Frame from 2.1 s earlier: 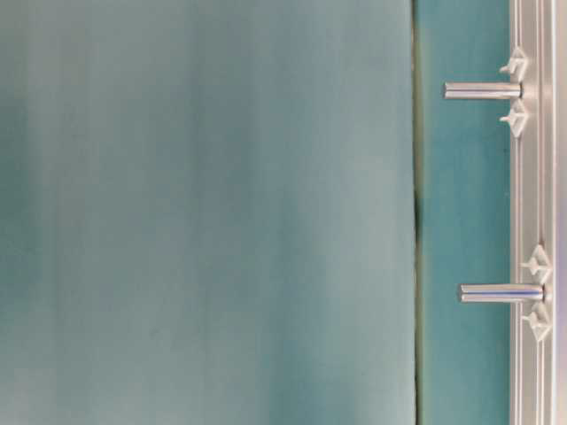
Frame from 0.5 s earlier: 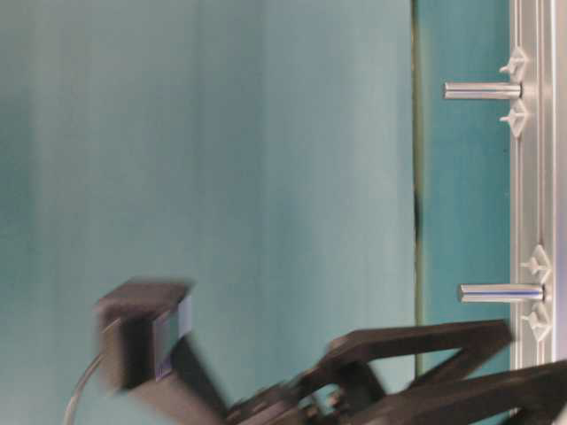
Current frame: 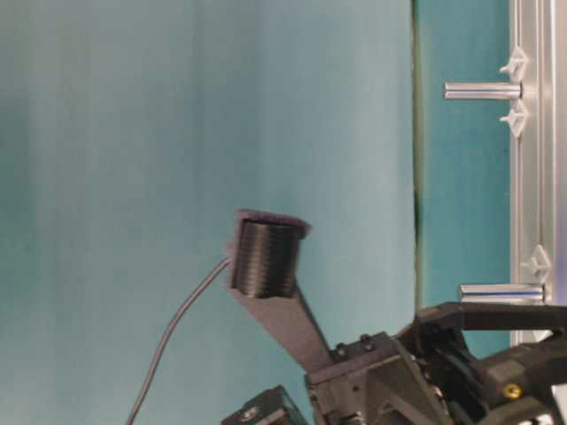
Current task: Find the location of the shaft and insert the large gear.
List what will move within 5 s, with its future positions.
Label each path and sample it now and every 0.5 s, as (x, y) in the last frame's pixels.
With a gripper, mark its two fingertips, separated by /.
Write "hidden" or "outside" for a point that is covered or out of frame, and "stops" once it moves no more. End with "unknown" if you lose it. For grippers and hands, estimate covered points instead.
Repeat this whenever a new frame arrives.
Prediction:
large blue gear: hidden hidden hidden hidden hidden hidden (531, 261) (386, 161) (425, 87) (432, 87) (439, 87)
black gripper: outside outside outside outside outside outside (534, 272)/(516, 256) (382, 165)/(371, 163) (424, 81)/(417, 85) (430, 81)/(423, 84) (435, 80)/(429, 83)

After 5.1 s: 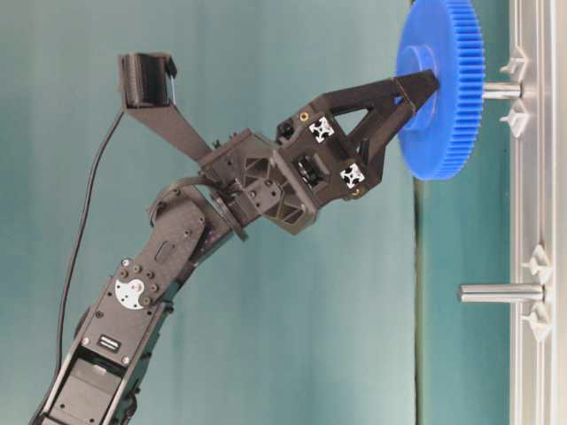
large blue gear: (440, 87) (442, 89) (444, 90) (444, 87) (444, 89) (444, 89) (459, 89) (494, 89) (503, 89) stops
black gripper: (437, 80)/(431, 83) (442, 85)/(434, 88) (445, 87)/(436, 90) (441, 79)/(434, 83) (440, 80)/(434, 83) (441, 79)/(435, 83) (436, 78)/(433, 85) (418, 80)/(419, 87) (387, 81)/(384, 90) (349, 120)/(344, 135) (311, 158)/(305, 180)

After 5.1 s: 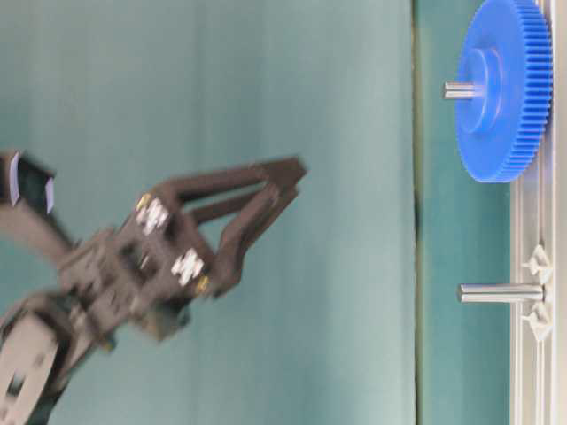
black gripper: (303, 166)/(296, 190) (272, 218)/(268, 230) (260, 255)/(253, 257) (262, 273)/(250, 269) (263, 274)/(251, 270) (263, 274)/(251, 270) (263, 274)/(251, 270) (265, 275)/(253, 271) (266, 275)/(254, 272) (268, 274)/(257, 271) (270, 274)/(260, 270)

